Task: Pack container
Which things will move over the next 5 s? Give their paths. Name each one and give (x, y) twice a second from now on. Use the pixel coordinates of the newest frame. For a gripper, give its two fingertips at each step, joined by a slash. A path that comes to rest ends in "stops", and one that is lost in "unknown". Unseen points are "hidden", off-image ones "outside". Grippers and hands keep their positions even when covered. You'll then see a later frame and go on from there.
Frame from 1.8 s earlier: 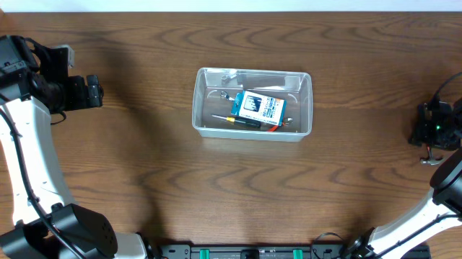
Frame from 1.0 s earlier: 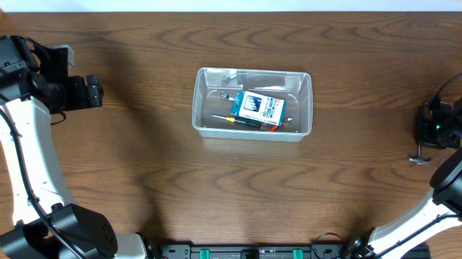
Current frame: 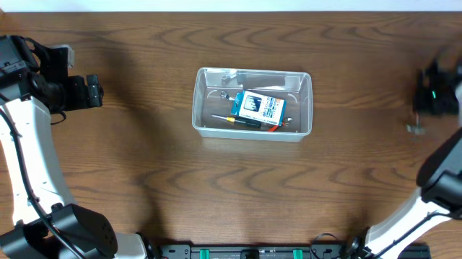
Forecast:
small hammer with black handle: (418, 103) (297, 45) (258, 91) (247, 105) (246, 106) (250, 98) (252, 99) (260, 103) (273, 107) (286, 112) (287, 112)
robot's left gripper: (62, 95)/(101, 91) (62, 96)/(101, 91) (62, 96)/(101, 92) (62, 96)/(101, 92) (63, 97)/(102, 93) (100, 76)/(139, 81) (131, 80)/(168, 92) (119, 114)/(163, 126) (120, 151)/(163, 162) (123, 160)/(164, 171) (123, 160)/(164, 171)
robot's right gripper: (421, 108)/(422, 108) (304, 56)/(305, 55) (262, 96)/(262, 95) (253, 110)/(253, 105) (255, 108)/(261, 77) (364, 23)/(409, 12) (403, 58)/(446, 64) (356, 127)/(398, 127) (342, 167)/(386, 162) (342, 170)/(385, 166) (349, 178)/(395, 174)

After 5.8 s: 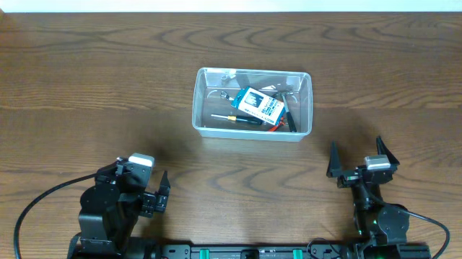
robot's left gripper: (123, 161)/(164, 171) (123, 161)/(164, 171) (123, 161)/(164, 171) (118, 184)/(158, 194) (110, 175)/(154, 183) (114, 135)/(159, 138) (119, 147)/(158, 145) (129, 149)/(163, 143) (135, 148)/(168, 144) (135, 148)/(170, 145) (138, 147)/(174, 147)

